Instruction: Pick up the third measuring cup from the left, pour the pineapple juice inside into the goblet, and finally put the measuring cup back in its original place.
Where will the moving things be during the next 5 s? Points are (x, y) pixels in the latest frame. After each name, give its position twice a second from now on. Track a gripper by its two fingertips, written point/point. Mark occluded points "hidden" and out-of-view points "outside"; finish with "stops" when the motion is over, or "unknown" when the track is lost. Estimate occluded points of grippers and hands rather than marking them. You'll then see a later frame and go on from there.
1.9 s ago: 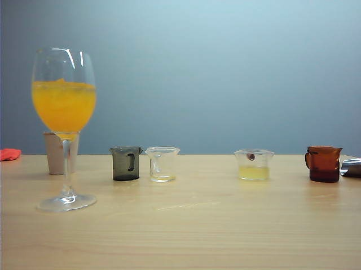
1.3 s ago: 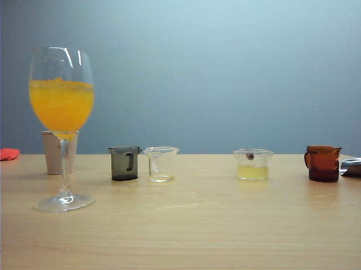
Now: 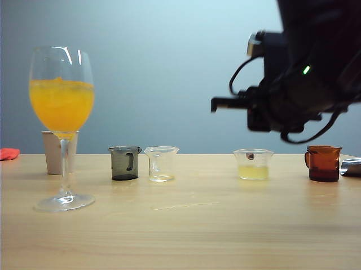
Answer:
clear measuring cup with wooden handle: (253, 164) (253, 164) (253, 164) (253, 164) (251, 164) (250, 164) (249, 164) (250, 164) (249, 156) (235, 106) (202, 48)
robot's right gripper: (255, 120)/(256, 120) (229, 152)/(275, 156) (231, 160)/(277, 161) (229, 161)/(271, 163) (227, 162)/(267, 165) (225, 166)/(264, 167) (226, 166)/(263, 167) (235, 166)/(262, 167) (233, 166)/(259, 166) (222, 109)/(247, 112) (176, 42)/(200, 47)

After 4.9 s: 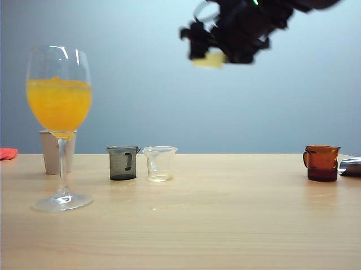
clear measuring cup with wooden handle: (209, 52) (157, 25) (124, 21) (100, 22) (87, 27) (79, 26) (76, 26) (72, 24) (73, 22) stops
robot's right gripper: (191, 56)/(215, 60) (137, 27)/(163, 34) (99, 14)/(128, 22) (78, 26)/(107, 29) (74, 34)/(99, 26) (71, 36)/(90, 20) (73, 39)/(88, 19) (68, 38)/(80, 14) (71, 40)/(80, 13) (77, 43)/(79, 12) (77, 42)/(75, 8)

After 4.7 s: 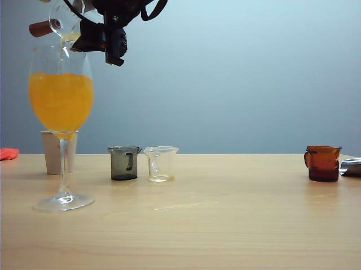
clear measuring cup with wooden handle: (74, 20) (75, 22) (75, 23) (90, 12) (179, 17) (217, 85) (231, 137) (225, 150) (220, 160) (219, 165) (219, 165)
robot's right gripper: (77, 43)/(77, 11) (77, 42)/(73, 8) (79, 42)/(70, 6) (75, 30)/(82, 0) (173, 6)/outside (210, 94)/(235, 92) (212, 144)/(237, 141) (207, 155)/(232, 152) (202, 169)/(233, 164) (199, 176)/(235, 172) (206, 167)/(243, 163)

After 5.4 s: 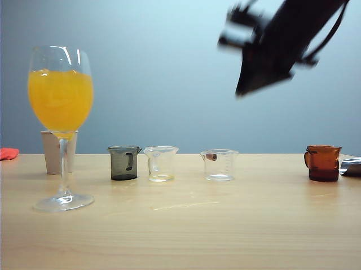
robot's right gripper: (239, 92)/(241, 92) outside outside outside outside outside outside outside outside outside outside

